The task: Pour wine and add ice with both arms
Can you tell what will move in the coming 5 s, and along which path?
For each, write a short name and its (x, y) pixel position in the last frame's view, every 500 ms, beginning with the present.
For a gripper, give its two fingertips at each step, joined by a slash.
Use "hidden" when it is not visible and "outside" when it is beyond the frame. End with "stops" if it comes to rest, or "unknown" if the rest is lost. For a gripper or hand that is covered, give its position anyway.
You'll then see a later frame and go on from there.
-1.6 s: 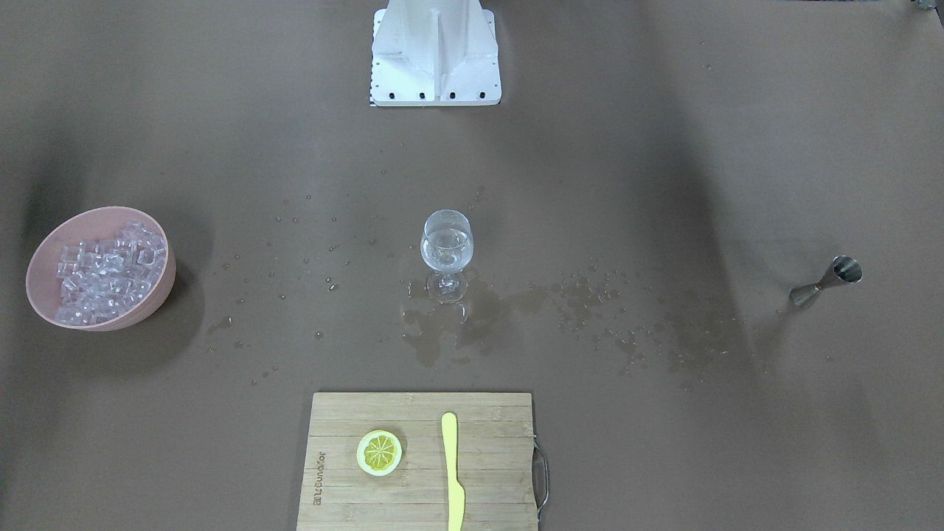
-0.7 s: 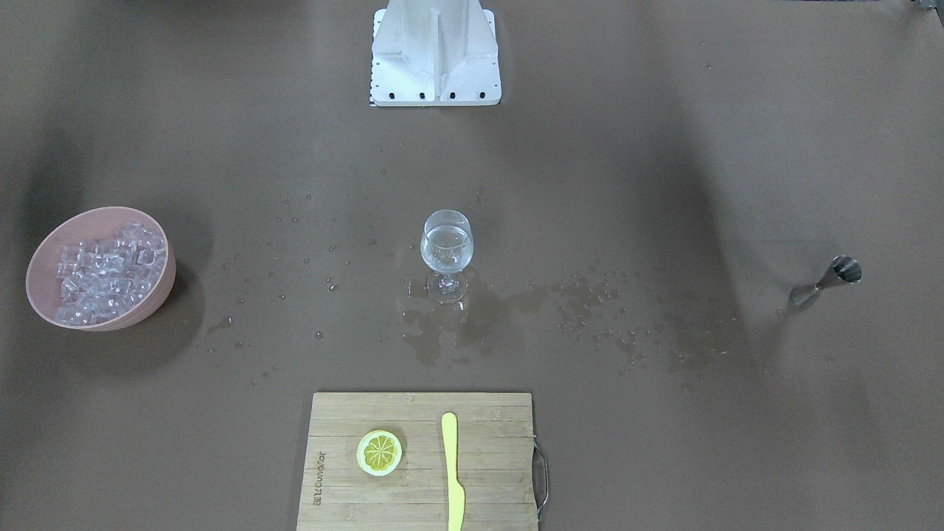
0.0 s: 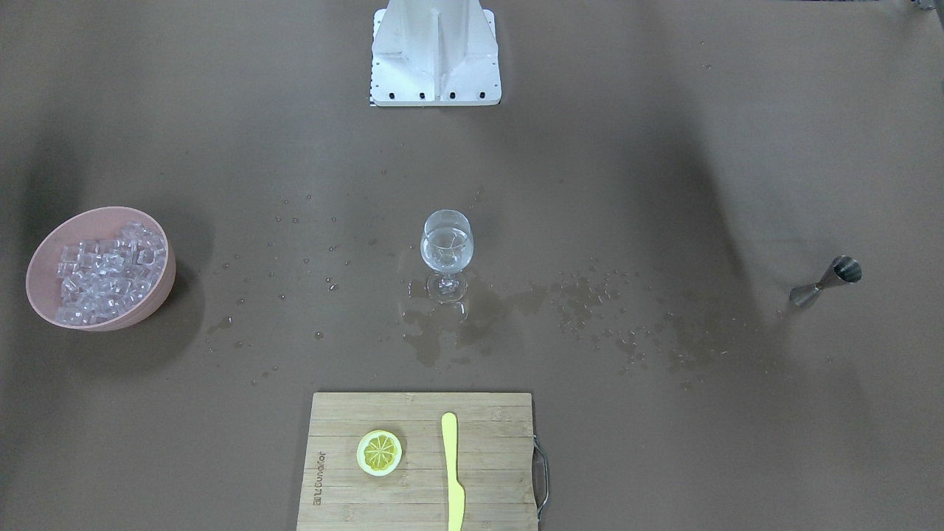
robot's left gripper: outside outside outside outside/(923, 228) outside/(895, 243) outside/(911, 231) outside/(904, 231) outside/(906, 234) outside/(894, 244) (927, 266)/(872, 247) (916, 262)/(861, 244)

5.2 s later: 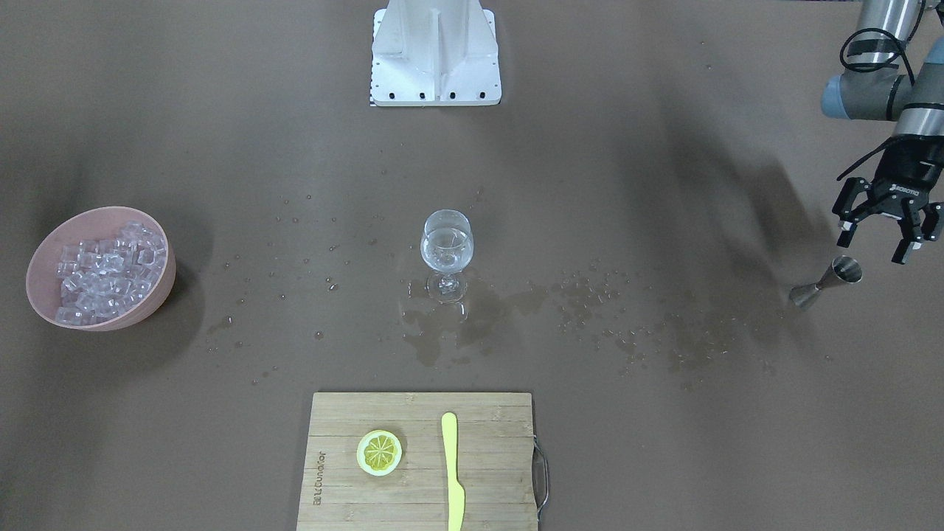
steel jigger: (824, 282) (824, 282) (824, 282) (822, 282) (819, 282) (811, 281) (766, 268) (721, 255) (624, 240) (572, 230) (526, 219)
robot's left gripper: (898, 265)/(845, 248) (877, 269)/(825, 255) (856, 290)/(805, 278) (836, 298)/(788, 287) (827, 298)/(797, 291) (812, 299)/(799, 296) (780, 299)/(767, 295) (722, 279)/(706, 274) (627, 265)/(611, 260) (538, 245)/(523, 242) (521, 235)/(508, 234)

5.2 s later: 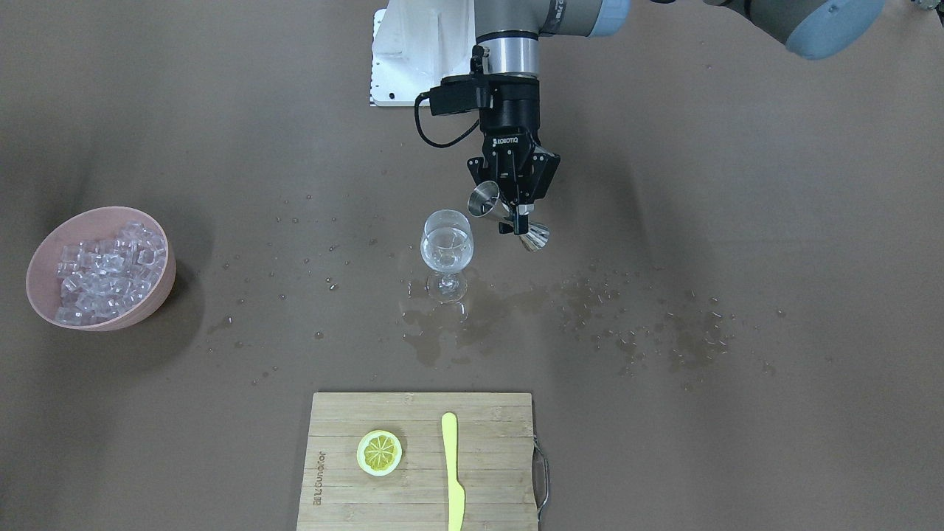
steel jigger: (507, 215) (506, 221) (505, 222) (503, 218) (502, 210) (501, 202) (500, 194) (520, 203) (637, 251) (751, 296) (807, 297)
robot's left gripper: (519, 233)/(506, 232) (519, 238)/(509, 237) (516, 237)/(508, 236) (513, 230)/(506, 229) (513, 221)/(508, 220) (515, 217)/(512, 215) (510, 206)/(509, 204) (525, 217)/(518, 216) (624, 272)/(609, 270) (750, 318)/(735, 315) (828, 323)/(814, 320)

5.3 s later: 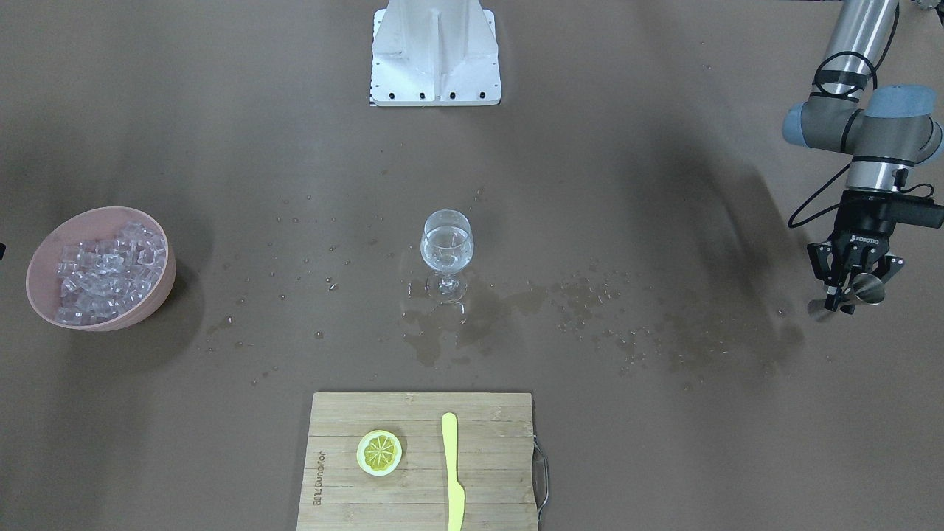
clear ice cube: (116, 265) (116, 265) (116, 265) (116, 265) (116, 265) (116, 265) (116, 265) (117, 266) (118, 267) (120, 265) (150, 256)
robot's left gripper: (843, 315)/(829, 313) (846, 314)/(833, 312) (854, 314)/(825, 309) (870, 305)/(815, 296) (915, 287)/(860, 276) outside/(921, 244) outside/(927, 235) stops
robot's right gripper: outside (12, 260)/outside (15, 260)/outside (16, 261)/outside (32, 263)/outside (84, 256)/(21, 268) (147, 250)/(91, 259) (145, 259)/(101, 267) (137, 263)/(110, 267) (133, 264)/(117, 267) (144, 255)/(127, 258)

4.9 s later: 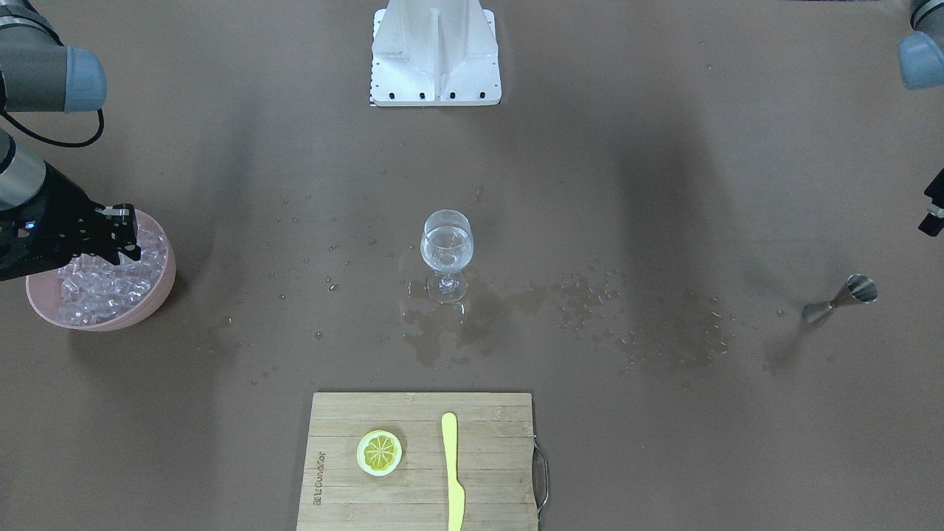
clear ice cube: (125, 261) (260, 233) (394, 204) (414, 205) (432, 206) (441, 221) (445, 243) stops
robot's left gripper: outside/(928, 234) outside/(929, 235) outside/(928, 234) outside/(928, 232) outside/(928, 232) outside/(928, 232) outside/(928, 232) outside/(922, 230) outside/(936, 220) outside outside
robot's right gripper: (139, 258)/(123, 262) (243, 228)/(226, 230) (406, 209)/(389, 209) (449, 209)/(431, 208) (453, 212)/(435, 211) (468, 214)/(422, 212) (445, 213)/(380, 212) (182, 234)/(115, 244) outside outside outside

